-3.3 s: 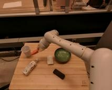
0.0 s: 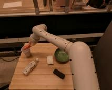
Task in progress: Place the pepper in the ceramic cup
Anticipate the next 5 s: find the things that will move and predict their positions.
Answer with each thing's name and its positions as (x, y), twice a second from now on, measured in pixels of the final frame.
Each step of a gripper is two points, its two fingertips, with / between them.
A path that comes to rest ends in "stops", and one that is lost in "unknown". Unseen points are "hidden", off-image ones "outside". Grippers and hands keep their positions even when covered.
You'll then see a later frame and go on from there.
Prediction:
red pepper: (27, 47) (27, 47) (27, 47) (27, 47) (26, 47) (26, 47) (25, 47) (25, 48) (25, 48) (25, 47) (25, 46)
robot's right gripper: (30, 46)/(30, 45) (30, 46)/(29, 45) (30, 46)/(29, 45) (30, 47)/(29, 45) (30, 47)/(29, 45) (29, 45)/(28, 45) (28, 46)/(27, 45) (27, 47)/(27, 47) (26, 48)/(26, 47) (26, 46)/(26, 45) (27, 45)/(26, 45)

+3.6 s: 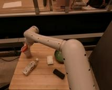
robot's right gripper: (27, 48)/(26, 47) (26, 48)/(26, 47) (26, 45)/(26, 45) (27, 45)/(26, 45) (28, 46)/(27, 46) (27, 46)/(27, 46) (27, 47)/(26, 46) (27, 47)/(26, 46) (29, 49)/(23, 45) (31, 50)/(21, 44) (31, 50)/(21, 44)

